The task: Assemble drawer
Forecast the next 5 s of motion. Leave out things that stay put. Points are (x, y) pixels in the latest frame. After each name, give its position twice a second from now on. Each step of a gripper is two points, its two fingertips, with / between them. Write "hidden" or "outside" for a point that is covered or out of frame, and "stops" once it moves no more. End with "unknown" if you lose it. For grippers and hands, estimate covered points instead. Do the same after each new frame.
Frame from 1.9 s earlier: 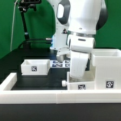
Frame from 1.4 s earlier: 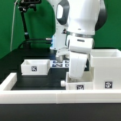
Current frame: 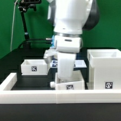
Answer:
white drawer with round knob: (69, 82) (69, 82) (70, 82) (74, 81) (79, 82) (78, 82) (79, 82) (80, 82) (80, 82) stops
gripper: (61, 81)/(61, 81) (60, 81)/(60, 81) (63, 81)/(63, 81) (68, 81)/(68, 81) (74, 81)/(74, 81) (72, 81)/(72, 81) (72, 81)/(72, 81) (72, 81)/(72, 81) (74, 81)/(74, 81) (74, 81)/(74, 81) (74, 80)/(74, 80)

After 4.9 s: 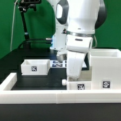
white drawer with round knob: (80, 81) (79, 81) (78, 81) (78, 81) (81, 82) (81, 82) (79, 81) (74, 82) stops
gripper: (74, 80)/(74, 80) (74, 80)/(74, 80) (73, 80)/(73, 79) (73, 80)/(73, 79) (73, 81)/(73, 81) (74, 80)/(74, 80) (73, 80)/(73, 80) (68, 81)/(68, 81) (69, 81)/(68, 81) stops

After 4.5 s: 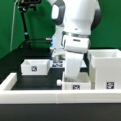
white drawer with round knob: (75, 82) (75, 82) (74, 83) (74, 83) (71, 83) (69, 83) (69, 83) (69, 83) (69, 83) (71, 82) (73, 82)
gripper: (69, 81)/(69, 81) (69, 81)/(69, 81) (67, 82)/(67, 81) (67, 85)/(67, 78) (64, 85)/(63, 78) (61, 86)/(60, 78) (62, 86)/(61, 78) (64, 86)/(63, 78) (64, 83)/(63, 81) (64, 82)/(63, 82) (68, 81)/(68, 80)

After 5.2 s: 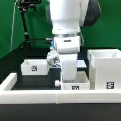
white drawer with round knob: (74, 82) (75, 83) (75, 83) (74, 83) (76, 83) (78, 82) (80, 82) (84, 82) stops
gripper: (69, 81)/(69, 81) (70, 82)/(70, 81) (71, 82)/(71, 81) (71, 82)/(71, 81) (72, 81)/(72, 81) (76, 81)/(76, 81) (76, 81)/(76, 81) (78, 82)/(78, 81) (78, 82)/(78, 81) (78, 76)/(75, 70) (66, 73)/(64, 67)

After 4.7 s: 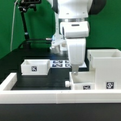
white drawer with round knob: (84, 82) (84, 82) (84, 82) (84, 82) (85, 82) (93, 82) (100, 81) (101, 81) stops
gripper: (74, 74)/(72, 67) (62, 77)/(61, 70) (57, 81)/(55, 73) (50, 84)/(50, 75) (62, 85)/(61, 76) (73, 85)/(73, 75) (81, 84)/(81, 74) (80, 83)/(80, 73) (65, 72)/(67, 63) (58, 67)/(61, 59) (58, 67)/(61, 59)

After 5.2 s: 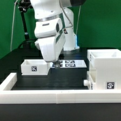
gripper: (58, 67)/(61, 59) (48, 64)/(58, 57) (46, 62)/(60, 56) (45, 60)/(62, 57) (46, 60)/(62, 58) (47, 60)/(63, 58) (42, 61)/(57, 60) (41, 63)/(57, 62) (43, 65)/(58, 64) (42, 68)/(57, 67) (41, 68)/(55, 67)

